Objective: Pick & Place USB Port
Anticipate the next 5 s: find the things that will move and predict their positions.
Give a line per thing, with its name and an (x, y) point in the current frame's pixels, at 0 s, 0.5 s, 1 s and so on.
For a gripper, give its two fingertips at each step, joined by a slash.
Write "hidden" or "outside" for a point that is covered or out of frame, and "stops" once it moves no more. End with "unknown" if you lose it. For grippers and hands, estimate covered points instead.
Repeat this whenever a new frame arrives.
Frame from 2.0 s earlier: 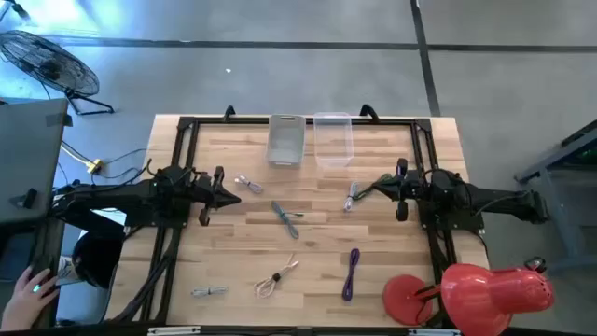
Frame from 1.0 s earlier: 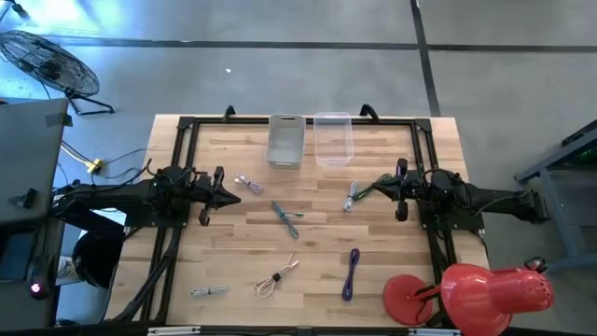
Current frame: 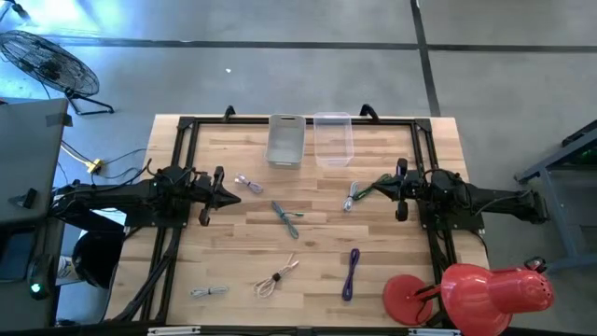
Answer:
robot's right gripper: (371, 185)/(371, 185) (371, 185)/(371, 185) (371, 185)/(371, 185) (371, 185)/(371, 185) (371, 185)/(371, 185) (373, 181)/(373, 181) (384, 172)/(384, 168) (376, 169)/(376, 162) (364, 165)/(365, 156) (346, 174)/(348, 166) (331, 181)/(332, 174)

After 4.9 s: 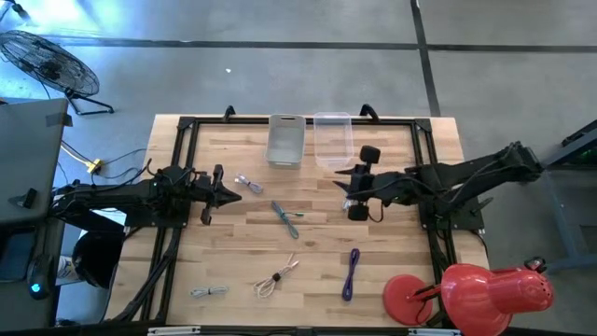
robot's left gripper: (241, 200)/(241, 200) (242, 199)/(242, 199) (242, 201)/(242, 201) (242, 199)/(241, 202) (243, 195)/(241, 203) (243, 189)/(242, 199) stops
robot's right gripper: (333, 181)/(335, 173) (330, 177)/(331, 170) (345, 169)/(351, 154) (360, 190)/(363, 173) (372, 195)/(375, 180) (373, 195)/(373, 180) (375, 190)/(374, 175) (376, 194)/(374, 180) (373, 196)/(371, 183) stops

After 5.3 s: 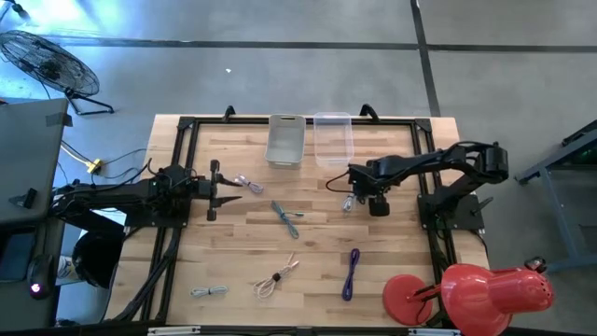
green coiled cable: (372, 187) (370, 188) (355, 188) (340, 188) (323, 194) (309, 209) (302, 218) (300, 218) (298, 215) (296, 211) (293, 211)
robot's left gripper: (243, 187)/(242, 197) (243, 188)/(242, 198) (243, 188)/(242, 198) (235, 179)/(235, 190) (239, 183)/(239, 194) (262, 191)/(260, 203) (289, 202)/(285, 213) (295, 214)/(289, 225) (295, 218)/(289, 228) (296, 217)/(290, 227) (296, 215)/(296, 217)
robot's right gripper: (375, 198)/(374, 185) (373, 191)/(373, 190) (372, 183)/(372, 182) (350, 181)/(350, 179) (314, 199)/(314, 197) (307, 211)/(307, 209) (301, 220)/(301, 218) (300, 218)/(299, 216) (297, 215)/(297, 214) (291, 214)/(291, 213) (292, 217)/(291, 209)

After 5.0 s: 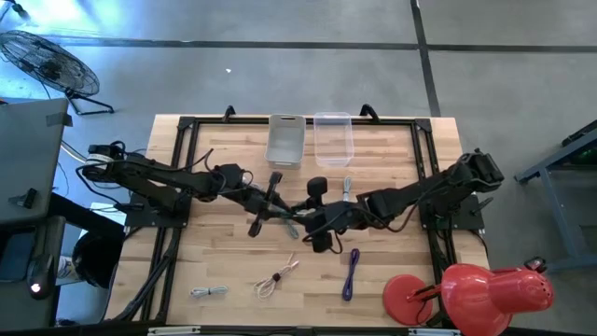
green coiled cable: (293, 211) (283, 172) (277, 146) (282, 141) (285, 140) (286, 142) (295, 143) (291, 150) stops
robot's left gripper: (296, 215)/(296, 217) (289, 171)/(289, 173) (286, 142)/(286, 144) (295, 135)/(295, 137) (293, 130)/(292, 135) (292, 127)/(292, 133) (296, 119)/(296, 125) (294, 120)/(294, 127) (269, 166)/(266, 174) (263, 197)/(259, 203) (262, 207)/(257, 213)
robot's right gripper: (293, 217)/(292, 208) (302, 211)/(304, 200) (307, 206)/(309, 195) (309, 206)/(311, 195) (310, 210)/(311, 199) (310, 210)/(311, 199) (310, 210)/(312, 199) (321, 196)/(323, 187) (345, 191)/(351, 182) stops

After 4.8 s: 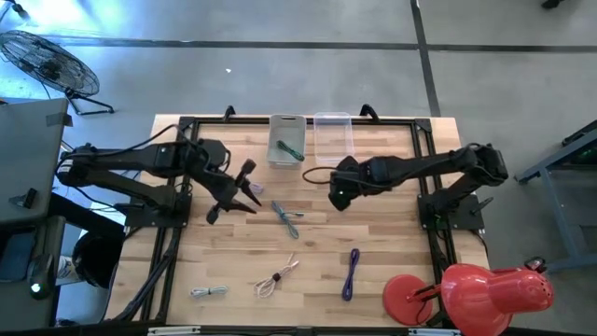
robot's right gripper: (347, 185)/(355, 178) (343, 197)/(352, 194) (338, 192)/(346, 189) (339, 194)/(348, 191) (319, 193)/(326, 190) (299, 170)/(304, 164) (297, 153)/(304, 147) (334, 159)/(343, 154) (346, 183)/(355, 177) (342, 195)/(350, 189) (341, 195)/(350, 192)

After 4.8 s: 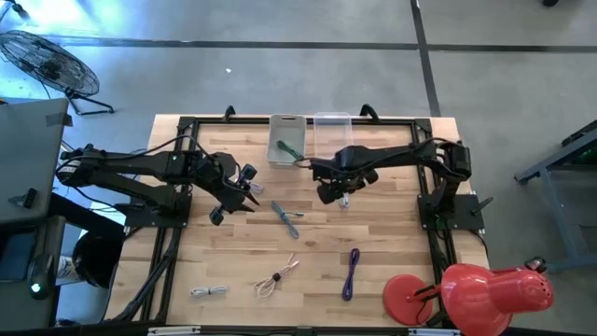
light grey coiled cable: (346, 192) (345, 192) (345, 192) (344, 192) (344, 191) hidden hidden hidden (336, 143) stops
robot's left gripper: (259, 205)/(255, 211) (258, 201)/(254, 207) (254, 200)/(250, 205) (252, 196)/(249, 202) (253, 196)/(249, 202) (253, 199)/(249, 204) (269, 194)/(266, 200) (269, 193)/(267, 199) (269, 187)/(267, 194) stops
robot's right gripper: (343, 193)/(352, 189) (341, 194)/(351, 192) (341, 193)/(351, 192) (338, 201)/(348, 201) (347, 201)/(349, 200) (350, 192)/(352, 191) (339, 145)/(341, 143) (336, 140)/(341, 137) (324, 150)/(330, 144) (336, 199)/(334, 188) (344, 234)/(338, 223)

